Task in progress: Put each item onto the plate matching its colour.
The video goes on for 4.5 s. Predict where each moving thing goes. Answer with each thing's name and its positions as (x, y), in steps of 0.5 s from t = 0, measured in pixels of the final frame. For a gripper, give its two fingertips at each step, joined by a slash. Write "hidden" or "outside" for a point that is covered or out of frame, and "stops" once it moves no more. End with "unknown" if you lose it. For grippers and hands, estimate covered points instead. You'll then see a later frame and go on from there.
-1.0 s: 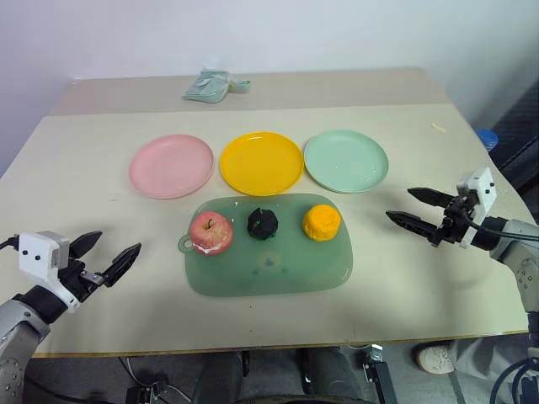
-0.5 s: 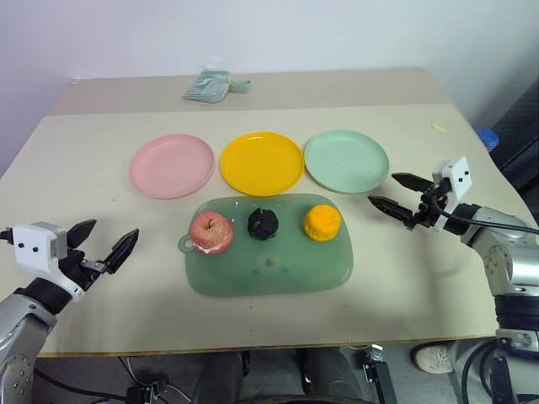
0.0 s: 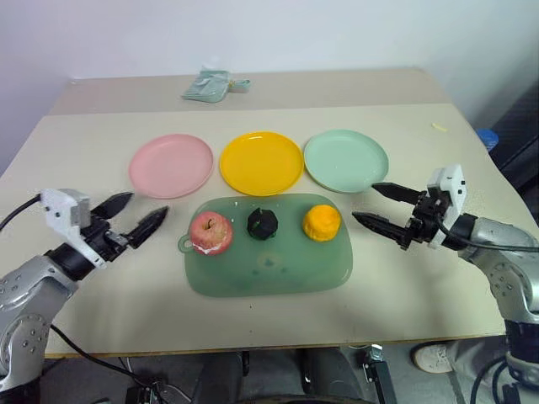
pink-red apple: (211, 232) (212, 230) (171, 152) (164, 158) (163, 159) (162, 160) (157, 162) (157, 162) (160, 161) (165, 160)
dark green round item: (262, 223) (262, 223) (262, 223) (262, 223) (277, 209) (316, 175) (340, 168) (349, 173) (352, 171) (355, 173)
yellow-orange round item: (322, 222) (322, 222) (322, 222) (319, 222) hidden (318, 222) (314, 220) (308, 218) (251, 161) (257, 161)
left gripper: (133, 193)/(168, 206) (203, 212)/(222, 244) (154, 145)/(182, 154) (131, 138)/(166, 151) (153, 169)/(187, 192) (192, 205)/(219, 234) (209, 225)/(232, 255) (209, 226)/(231, 258) (161, 216)/(193, 237) (131, 217)/(168, 234)
right gripper: (371, 185)/(352, 213) (333, 206)/(318, 246) (320, 201)/(303, 241) (292, 199)/(274, 237) (284, 188)/(264, 217) (316, 160)/(302, 177) (327, 167)/(311, 181) (317, 204)/(300, 229) (277, 158)/(260, 177) (357, 170)/(339, 197)

